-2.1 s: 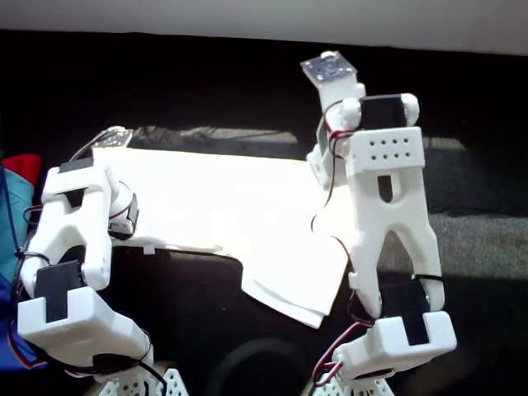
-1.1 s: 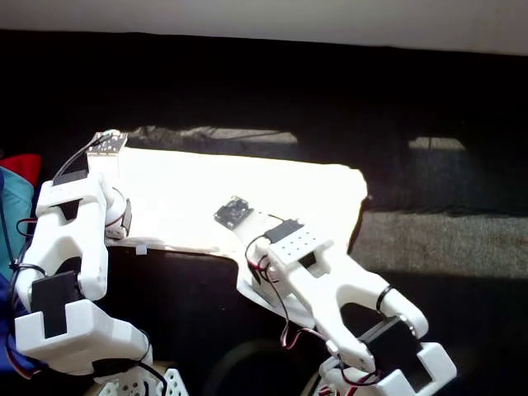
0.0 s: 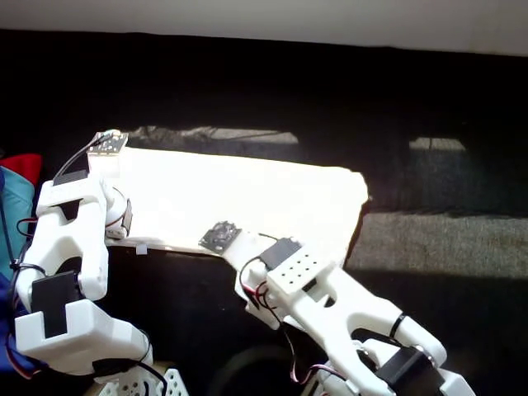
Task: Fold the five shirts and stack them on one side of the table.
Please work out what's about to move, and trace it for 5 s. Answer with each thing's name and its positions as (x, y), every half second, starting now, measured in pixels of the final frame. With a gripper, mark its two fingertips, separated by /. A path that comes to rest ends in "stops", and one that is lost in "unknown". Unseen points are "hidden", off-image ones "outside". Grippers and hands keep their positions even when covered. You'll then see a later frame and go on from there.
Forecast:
white shirt: (239, 217) (239, 217) (239, 216) (238, 211) (234, 202) stops
right gripper: (274, 295)/(260, 309) (264, 297)/(257, 304) (271, 279)/(265, 284) (283, 244)/(277, 247) (293, 199)/(287, 202) (303, 171)/(296, 174) (309, 177)/(295, 182) (294, 207)/(279, 215) (282, 221)/(269, 228) (271, 215)/(258, 223) (271, 222)/(258, 229)

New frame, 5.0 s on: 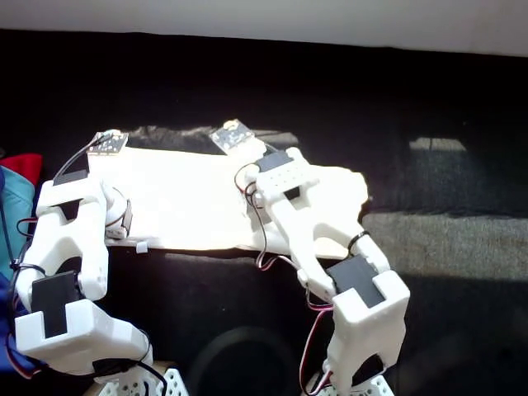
white shirt: (232, 205) (232, 205) (232, 205) (232, 205) (232, 205) (232, 205) (222, 206) (198, 206) (191, 206) (210, 205) (234, 204)
left gripper: (116, 231)/(123, 231) (117, 231)/(124, 231) (117, 231)/(124, 231) (109, 223)/(116, 223) (93, 211)/(109, 209) (93, 212)/(122, 206) (95, 215)/(119, 208) (77, 211)/(90, 207) (96, 208)/(101, 206) (167, 205)/(173, 207) (226, 201)/(232, 204)
right gripper: (271, 222)/(258, 229) (310, 207)/(298, 212) (329, 227)/(317, 231) (345, 238)/(332, 241) (350, 237)/(336, 241) (350, 239)/(336, 243) (354, 244)/(340, 247) (365, 257)/(351, 259) (377, 275)/(363, 276) (388, 301)/(374, 301) (388, 301)/(374, 301)

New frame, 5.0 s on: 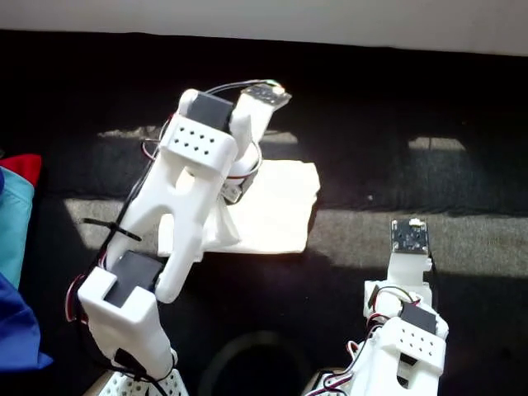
white shirt: (234, 204) (249, 203) stops
left gripper: (226, 201)/(232, 204) (276, 196)/(282, 198) (284, 196)/(295, 203) (291, 196)/(307, 207) (276, 171)/(298, 178) (280, 171)/(300, 179) (287, 182)/(303, 190) (292, 204)/(304, 210) (292, 232)/(300, 236) (296, 210)/(303, 215) (294, 190)/(302, 195)

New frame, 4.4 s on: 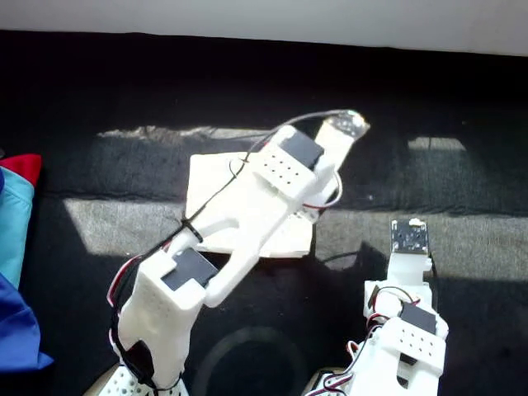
white shirt: (252, 205) (252, 205) (252, 205) (252, 205) (252, 205) (252, 205) (252, 205) (252, 205) (252, 204) (261, 199) (337, 183)
left gripper: (296, 215)/(304, 219) (294, 194)/(302, 199) (292, 174)/(300, 178) (281, 156)/(289, 160) (234, 147)/(243, 150) (169, 164)/(178, 166) (125, 212)/(134, 212) (133, 227)/(141, 228) (120, 229)/(128, 229) stops
right gripper: (388, 301)/(374, 301) (388, 301)/(374, 301) (388, 301)/(374, 301) (392, 292)/(378, 292) (391, 260)/(376, 260) (363, 218)/(345, 217) (320, 180)/(293, 176) (314, 194)/(280, 189) (309, 203)/(280, 199) (303, 196)/(289, 194) (365, 185)/(358, 184)

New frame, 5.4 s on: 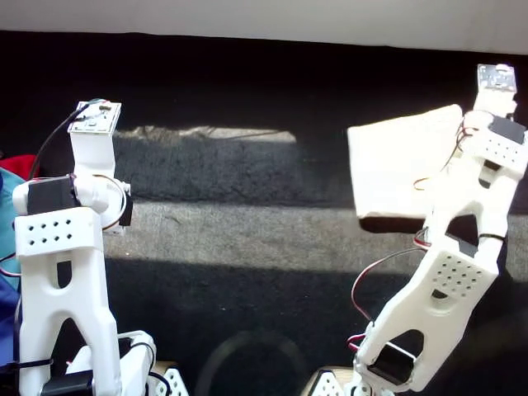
white shirt: (415, 165) (431, 169) stops
blue shirt: (12, 318) (12, 318) (12, 318) (12, 318) (12, 318) (12, 318) (12, 312) (33, 233) (98, 162) (59, 191) (43, 239)
dark gray printed shirt: hidden hidden hidden hidden hidden hidden hidden hidden (184, 139) (116, 168) (58, 184)
left gripper: (116, 225)/(129, 225) (116, 225)/(129, 225) (116, 225)/(129, 225) (56, 220)/(71, 215) outside outside outside (23, 126)/(30, 124) (77, 92)/(85, 91) (8, 111)/(16, 111) outside
right gripper: (448, 164)/(441, 163) (466, 172)/(453, 168) (482, 160)/(457, 157) (508, 139)/(484, 136) (487, 130)/(464, 126) (477, 124)/(454, 121) (426, 200)/(403, 197) (406, 236)/(385, 235) (394, 258)/(375, 257) stops

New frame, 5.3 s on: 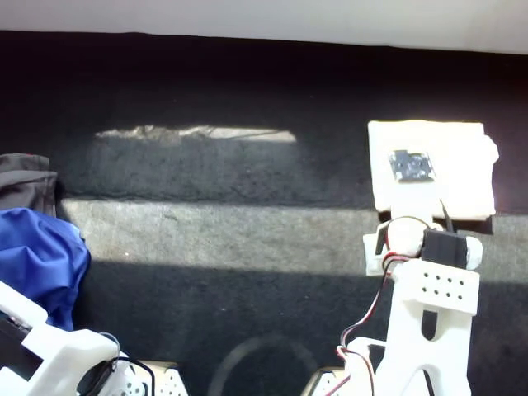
blue shirt: (33, 268) (33, 268) (33, 268) (49, 239) (95, 182) (159, 186) (222, 189) (252, 200) (231, 221) stops
left gripper: outside outside outside outside (67, 112)/(76, 111) (149, 105)/(157, 105) (230, 97)/(238, 99) (235, 130)/(246, 132) (124, 224)/(142, 225) (92, 221)/(124, 220) (101, 209)/(133, 209)
right gripper: (394, 258)/(375, 257) (394, 258)/(375, 257) (394, 258)/(375, 257) (395, 258)/(375, 256) (397, 257)/(377, 255) (403, 256)/(384, 254) (410, 256)/(390, 253) (410, 254)/(390, 251) (400, 251)/(380, 248) (346, 224)/(322, 227) (294, 231)/(272, 239)

